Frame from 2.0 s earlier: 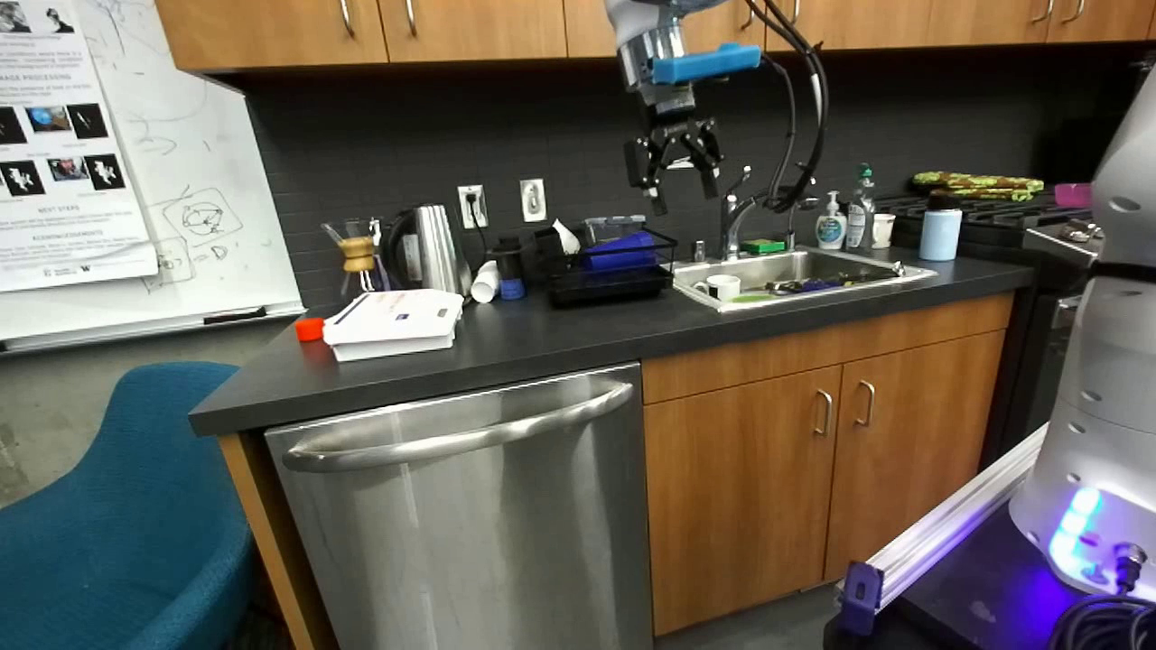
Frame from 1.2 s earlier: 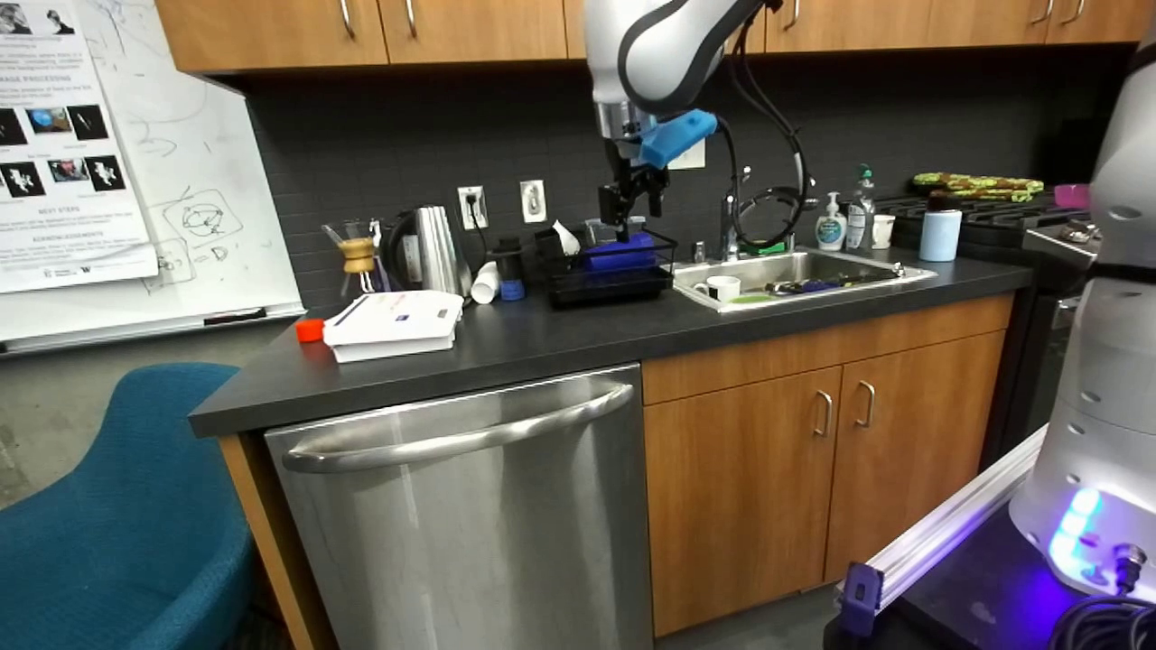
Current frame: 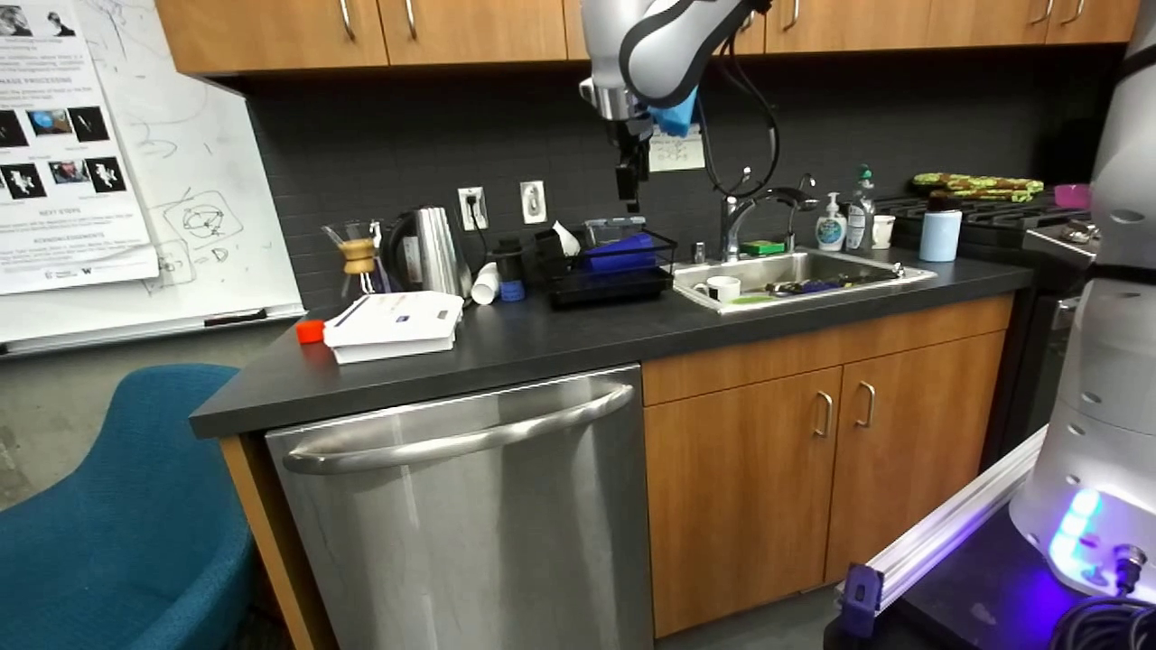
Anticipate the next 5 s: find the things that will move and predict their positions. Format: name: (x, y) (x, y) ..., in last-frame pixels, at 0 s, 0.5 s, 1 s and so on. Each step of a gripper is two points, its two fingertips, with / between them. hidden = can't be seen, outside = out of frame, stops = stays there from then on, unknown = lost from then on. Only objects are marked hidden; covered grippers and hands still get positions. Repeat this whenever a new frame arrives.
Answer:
gripper: (642, 183)/(634, 212) (610, 180)/(598, 214) (595, 175)/(590, 210) (602, 184)/(604, 213) (600, 187)/(610, 211) (608, 201)/(623, 220) (605, 220)/(622, 236) (601, 226)/(618, 241) (603, 234)/(621, 248) stops

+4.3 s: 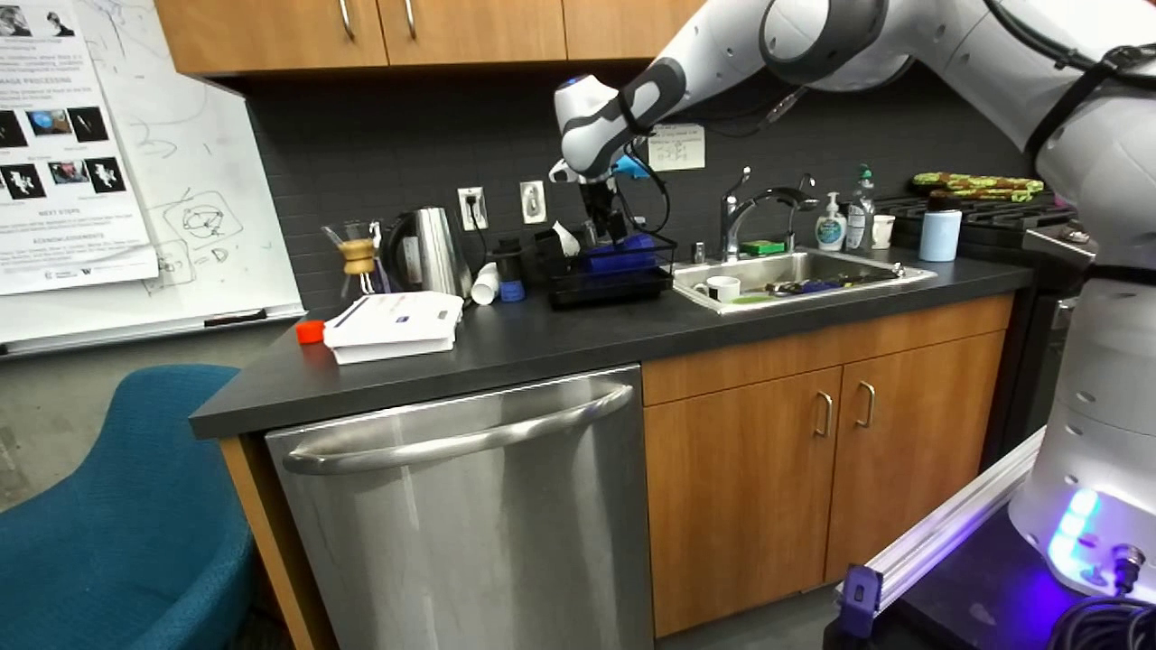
blue plastic bottle: (620, 253) (620, 253) (620, 253) (620, 253) (620, 253) (620, 253) (620, 253) (618, 253) (613, 251) (607, 243) (600, 221)
gripper: (602, 236)/(619, 251) (599, 237)/(616, 253) (601, 245)/(617, 260) (604, 248)/(620, 263) (605, 252)/(620, 267) (604, 254)/(620, 270) (602, 251)/(621, 267) (598, 255)/(617, 268) (595, 256)/(613, 268) (588, 245)/(606, 259) (583, 220)/(601, 235)

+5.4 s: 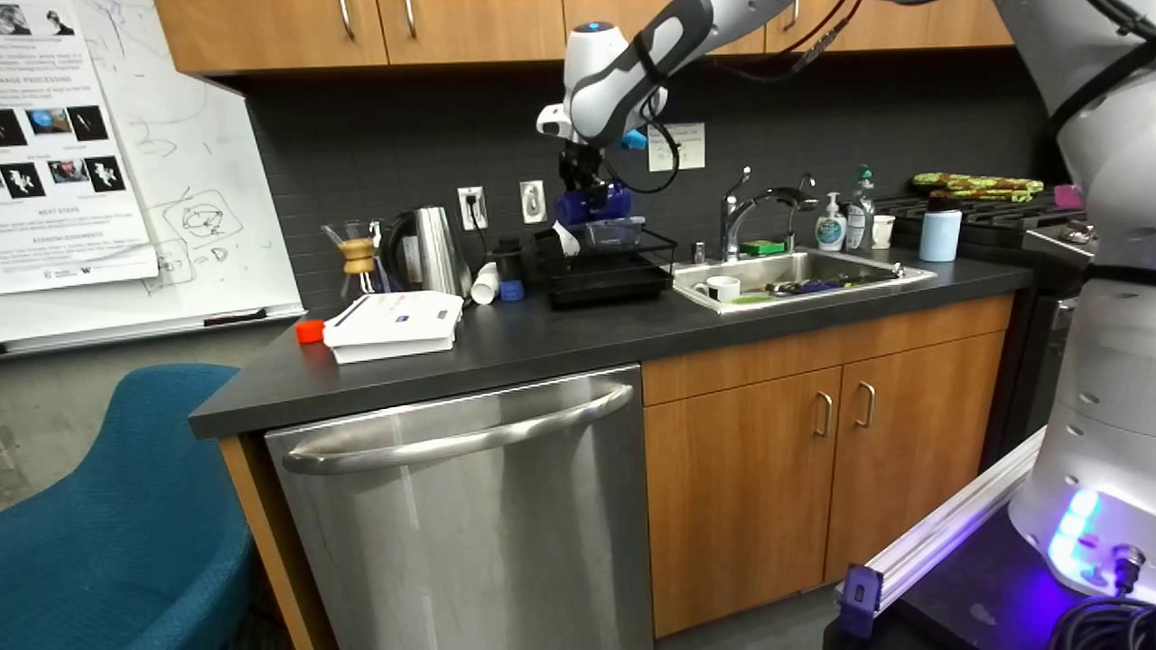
blue plastic bottle: (594, 204) (552, 186) (520, 174) (516, 167) (524, 171) (524, 201) (522, 238) (514, 264) (509, 278) (504, 284) (496, 289)
gripper: (571, 203)/(589, 220) (532, 181)/(555, 205) (484, 178)/(516, 204) (482, 162)/(516, 188) (500, 172)/(533, 197) (493, 217)/(528, 234) (495, 259)/(531, 271) (488, 287)/(525, 297) (488, 291)/(525, 298) (490, 309)/(527, 312) (478, 312)/(516, 314)

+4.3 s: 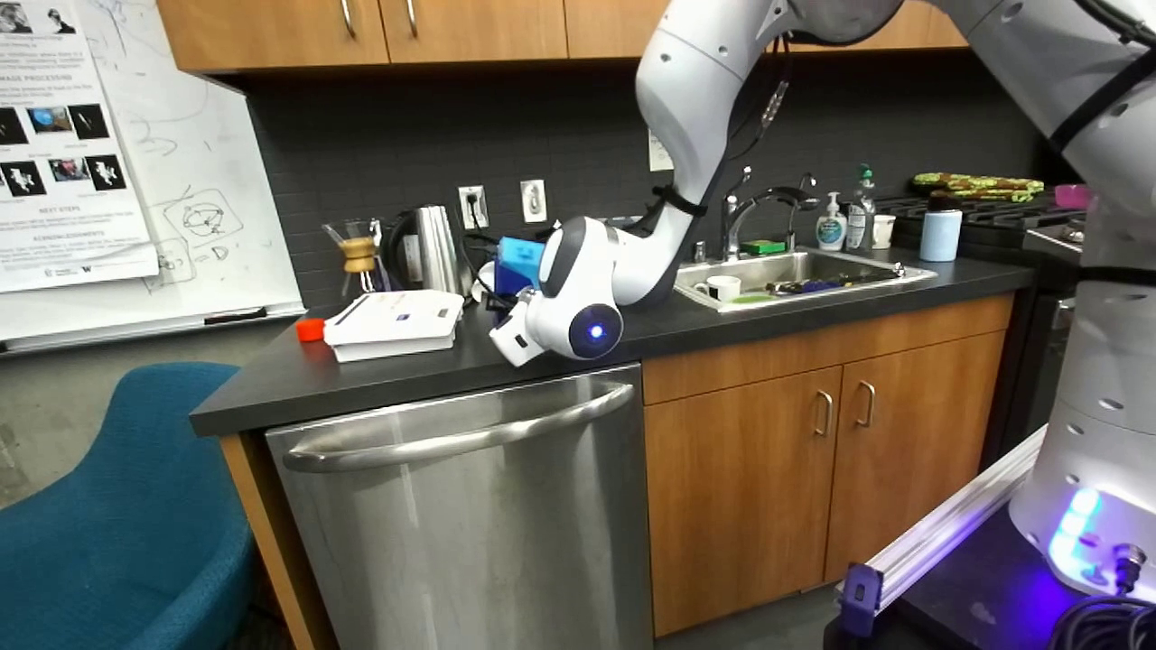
blue plastic bottle: (508, 282) (500, 286) (493, 292) (488, 298) (484, 304) stops
gripper: (489, 298)/(526, 303) (483, 312)/(520, 314) (474, 312)/(520, 315) (470, 309)/(516, 312) (467, 300)/(512, 305) (473, 292)/(518, 299) (471, 272)/(517, 282) (484, 249)/(531, 255) (485, 248)/(533, 248) (471, 255)/(517, 257) (469, 256)/(513, 260)

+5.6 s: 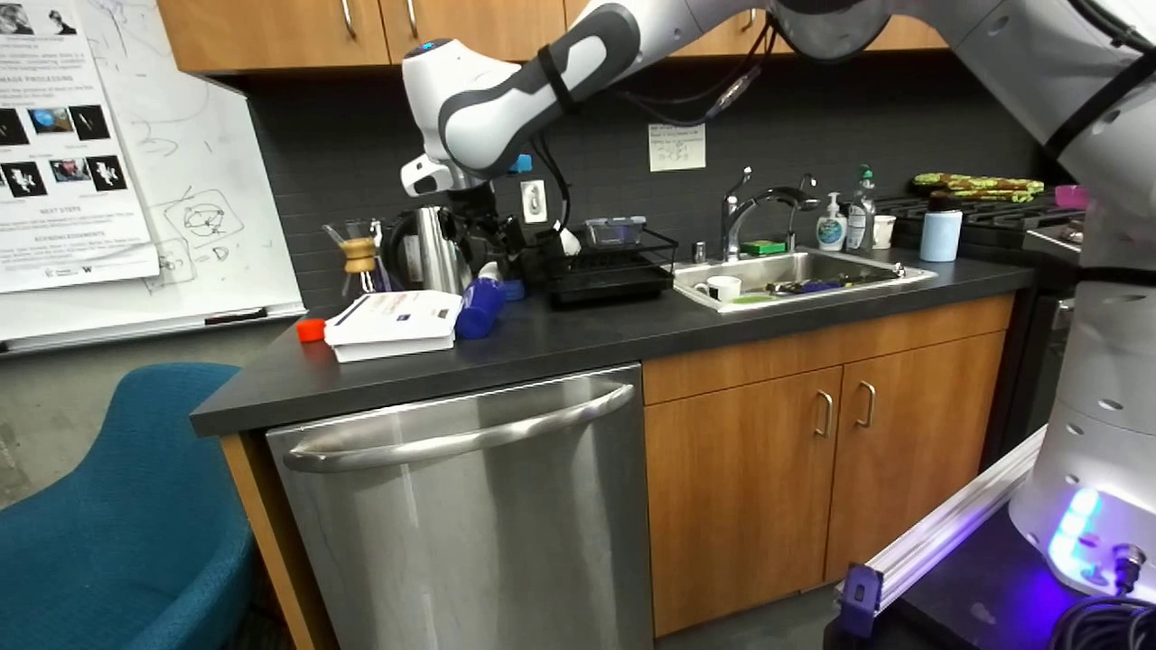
gripper: (470, 261)/(511, 270) (461, 263)/(505, 270) (451, 281)/(498, 282) (457, 293)/(503, 290) (462, 302)/(507, 299) (455, 302)/(501, 300) (454, 306)/(500, 305) (461, 305)/(505, 303) (462, 308)/(506, 305) stops

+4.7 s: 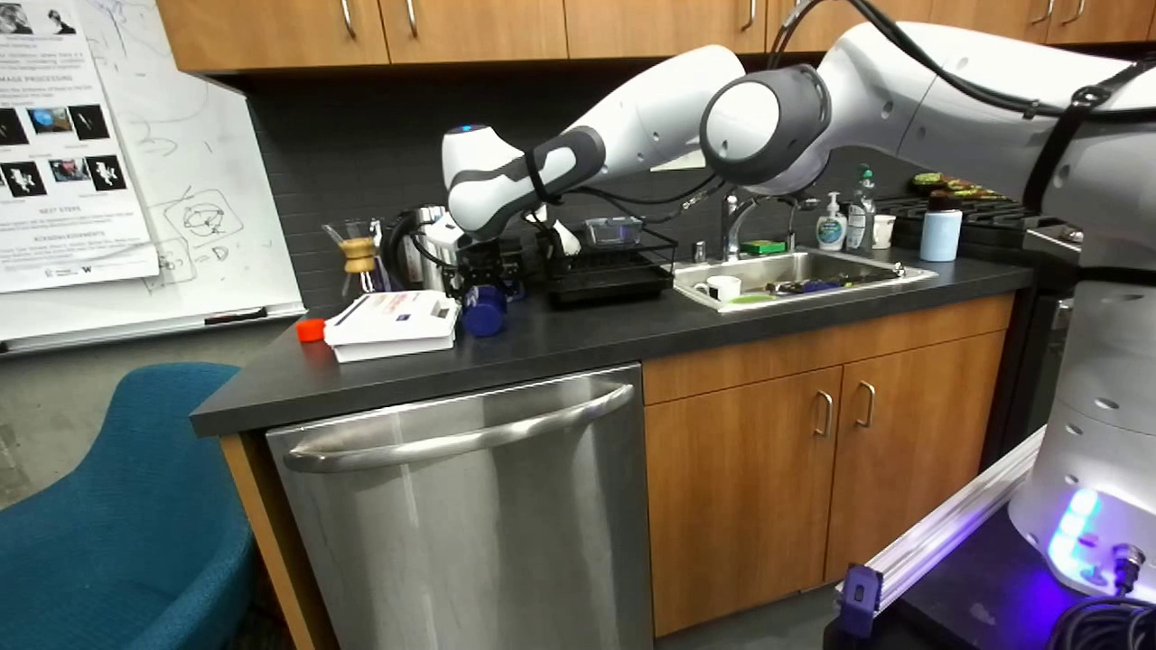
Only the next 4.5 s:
blue plastic bottle: (484, 307) (475, 300) (453, 282) (470, 257) (482, 240) (493, 225) (499, 234) (502, 261) (499, 284) (500, 289)
gripper: (467, 314)/(503, 312) (457, 304)/(493, 302) (434, 280)/(471, 282) (450, 258)/(485, 260) (467, 233)/(503, 237) (471, 213)/(510, 216) (484, 214)/(524, 213) (485, 257)/(523, 251) (485, 290)/(521, 279) (480, 297)/(517, 290)

